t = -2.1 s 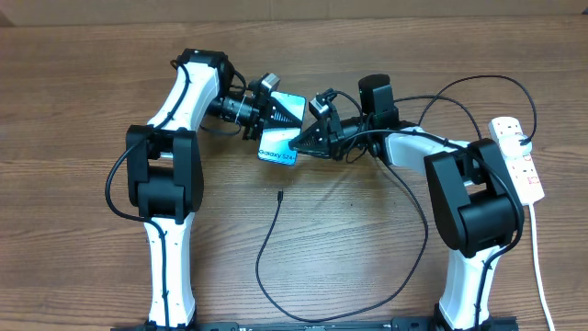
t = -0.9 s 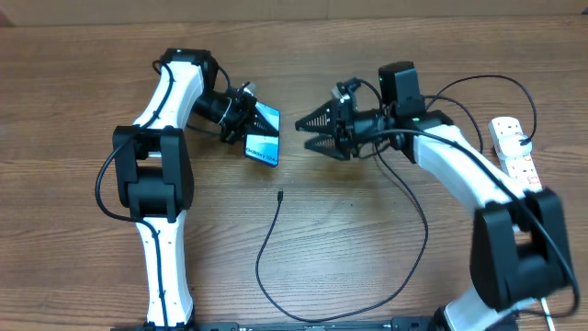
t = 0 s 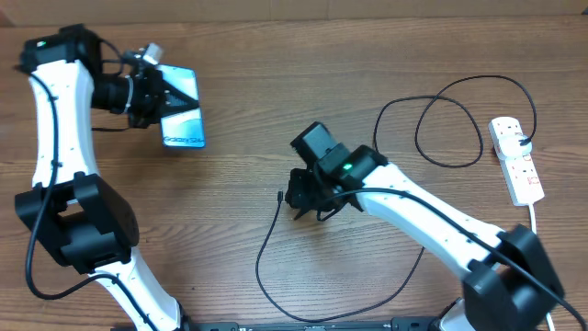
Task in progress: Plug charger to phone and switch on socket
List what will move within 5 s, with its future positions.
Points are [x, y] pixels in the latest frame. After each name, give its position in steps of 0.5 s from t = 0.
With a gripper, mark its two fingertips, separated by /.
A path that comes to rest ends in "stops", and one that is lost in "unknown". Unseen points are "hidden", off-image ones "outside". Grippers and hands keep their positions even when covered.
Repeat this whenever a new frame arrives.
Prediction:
blue-screen Galaxy phone: [181, 106] [190, 115] [191, 115] [193, 115] [195, 115] [197, 114] [197, 114] [197, 113] [201, 107] [208, 97] [242, 91]
black charger cable: [405, 188] [405, 188] [411, 185] [418, 182] [419, 181] [420, 181] [420, 181] [420, 181] [419, 181] [418, 182] [414, 181]
robot's left gripper: [194, 107]/[194, 107] [204, 116]/[204, 115] [207, 116]/[207, 116] [207, 116]/[207, 116] [207, 115]/[207, 115] [211, 116]/[211, 116] [211, 115]/[211, 115] [211, 115]/[211, 115] [210, 116]/[210, 116] [225, 93]/[225, 93] [261, 85]/[261, 85]
robot's right gripper: [291, 200]/[303, 201] [275, 205]/[292, 206] [325, 196]/[325, 196] [372, 175]/[386, 180] [372, 180]/[390, 189] [379, 179]/[386, 183] [378, 180]/[378, 180] [375, 178]/[381, 181] [373, 175]/[373, 175] [326, 176]/[326, 176] [292, 185]/[292, 185]

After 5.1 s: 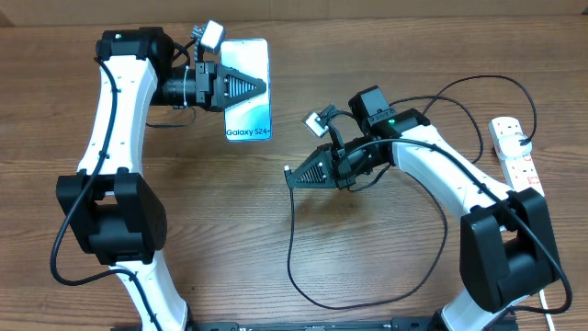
black charger cable: [413, 181] [409, 178] [403, 178] [400, 177] stops
robot's right gripper: [289, 183]/[289, 183] [278, 166]/[278, 166] [256, 163]/[256, 163] [252, 152]/[252, 152] stops

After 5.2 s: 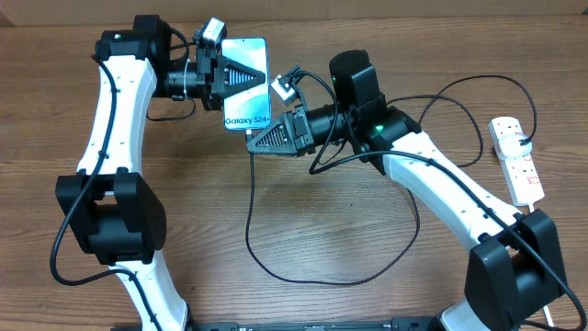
blue-screen Galaxy phone: [246, 84] [244, 81] [241, 78] [241, 78] [249, 83] [257, 88] [260, 90] [258, 90] [263, 92] [267, 95] [271, 98]
robot's left gripper: [264, 79]/[264, 79] [264, 79]/[264, 79] [260, 74]/[259, 74] [260, 75]/[260, 75] [272, 91]/[272, 91] [280, 90]/[280, 90] [276, 88]/[276, 88] [275, 85]/[275, 85] [273, 81]/[273, 81] [273, 79]/[273, 78] [289, 96]/[289, 96]
robot's right gripper: [251, 147]/[251, 147] [251, 144]/[251, 144] [247, 137]/[247, 137] [247, 135]/[247, 135] [255, 104]/[264, 111] [263, 133]/[276, 144] [258, 148]/[261, 148] [258, 145]/[259, 145] [256, 139]/[256, 139] [253, 133]/[253, 133] [255, 120]/[264, 118]

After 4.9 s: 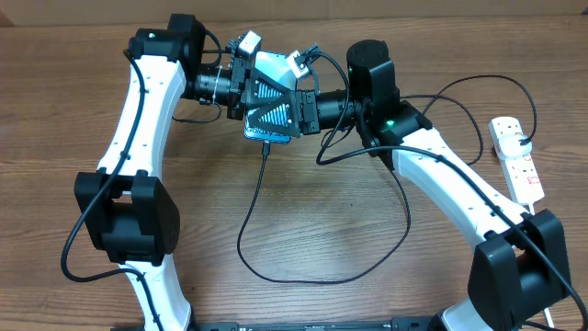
blue-screen Galaxy phone: [271, 97] [271, 97] [273, 89] [276, 91] [291, 108] [300, 127] [288, 148] [265, 160] [262, 160] stops
black charger cable: [395, 176] [395, 176] [395, 175] [396, 175] [399, 179] [403, 183] [404, 187] stops
robot's left gripper: [289, 96]/[289, 96] [288, 98]/[288, 98] [291, 86]/[291, 86] [291, 86]/[291, 85] [277, 101]/[292, 84] [240, 115]/[273, 102] [192, 125]/[235, 117] stops
robot's right gripper: [253, 122]/[262, 119] [275, 112]/[281, 115] [276, 114]/[279, 117] [277, 112]/[277, 113] [280, 119]/[280, 119] [304, 145]/[304, 145] [290, 166]/[290, 166] [268, 178]/[268, 178] [266, 177]/[273, 177] [267, 176]/[277, 177] [261, 175]/[281, 177]

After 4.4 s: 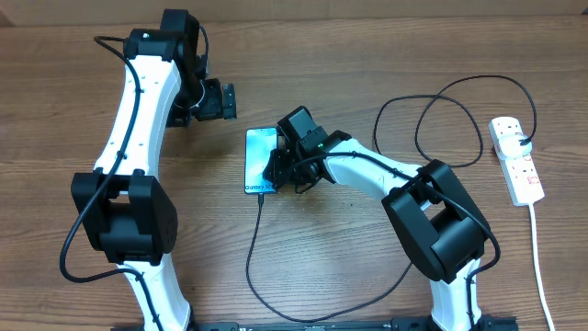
robot's right gripper: [267, 176]/[277, 177] [264, 176]/[278, 176] [285, 159]/[312, 166] [341, 149]/[376, 161] [452, 141]/[501, 167] [479, 144]/[529, 172] [479, 144]/[529, 172] [479, 144]/[530, 171] [479, 144]/[530, 171] [479, 144]/[530, 172] [482, 107]/[504, 122]

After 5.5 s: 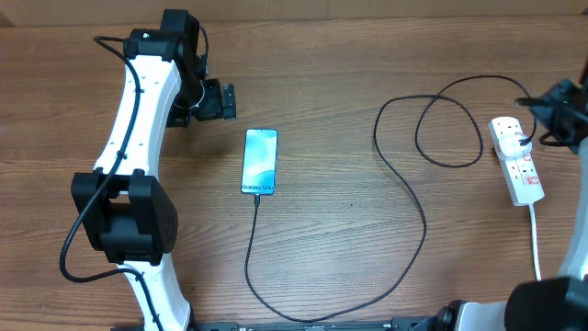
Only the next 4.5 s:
robot's right gripper: [557, 121]/[557, 121] [564, 153]/[574, 165] [559, 145]/outside [543, 155]/[575, 188] [535, 158]/[567, 191] [535, 155]/[562, 189] [536, 156]/[559, 191] [532, 157]/[561, 191] stops

